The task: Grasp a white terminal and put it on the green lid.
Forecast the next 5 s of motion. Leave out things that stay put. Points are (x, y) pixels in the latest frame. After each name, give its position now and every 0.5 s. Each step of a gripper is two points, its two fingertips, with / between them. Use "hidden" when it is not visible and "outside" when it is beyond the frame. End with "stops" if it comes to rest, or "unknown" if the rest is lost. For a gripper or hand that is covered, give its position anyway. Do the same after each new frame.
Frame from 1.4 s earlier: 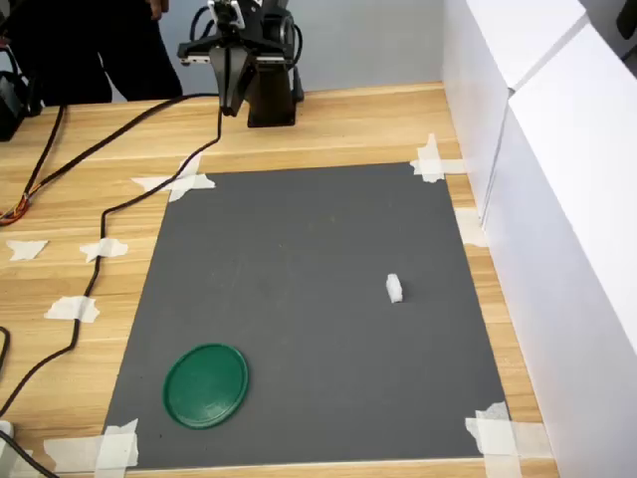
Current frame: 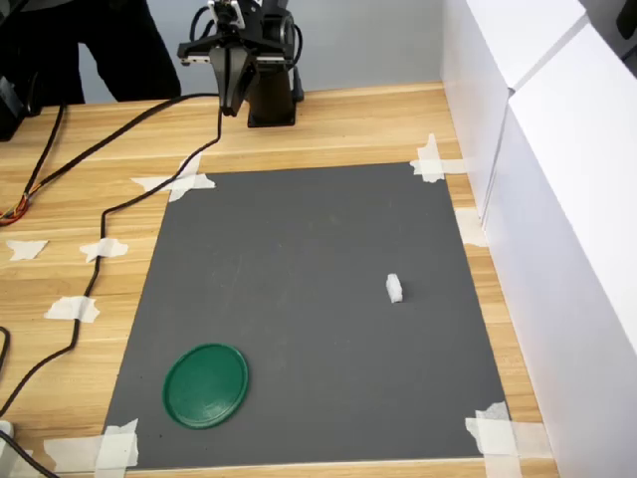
gripper: (231, 113)/(231, 113) (231, 123)/(231, 123) (214, 134)/(214, 134) (270, 163)/(247, 169) (316, 169)/(265, 185) (371, 197)/(319, 211) (415, 243)/(364, 258) (415, 270)/(366, 283) (417, 279)/(369, 293) (413, 286)/(374, 297) (400, 291)/(388, 294)

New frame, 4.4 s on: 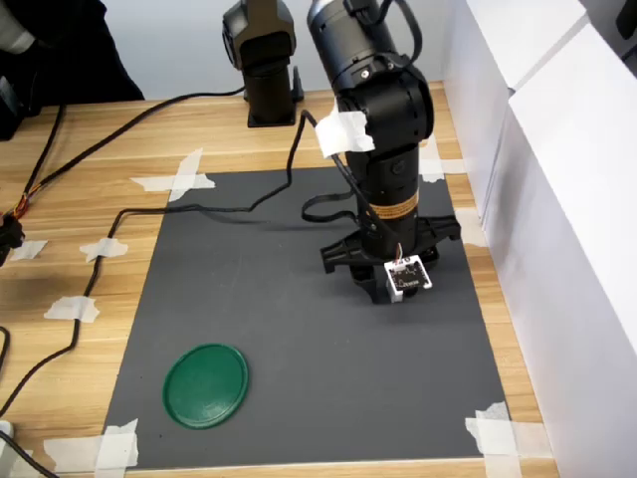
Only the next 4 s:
white terminal: (394, 288) (394, 288) (380, 285) (267, 304) (191, 343) (181, 359) (183, 369) (184, 375) (184, 375)
gripper: (414, 284)/(372, 296) (403, 290)/(385, 295) (390, 289)/(381, 292) (285, 301)/(275, 302) (194, 345)/(183, 346) (200, 357)/(186, 359) (216, 361)/(165, 368) (173, 296)/(141, 298) (168, 106)/(168, 105)

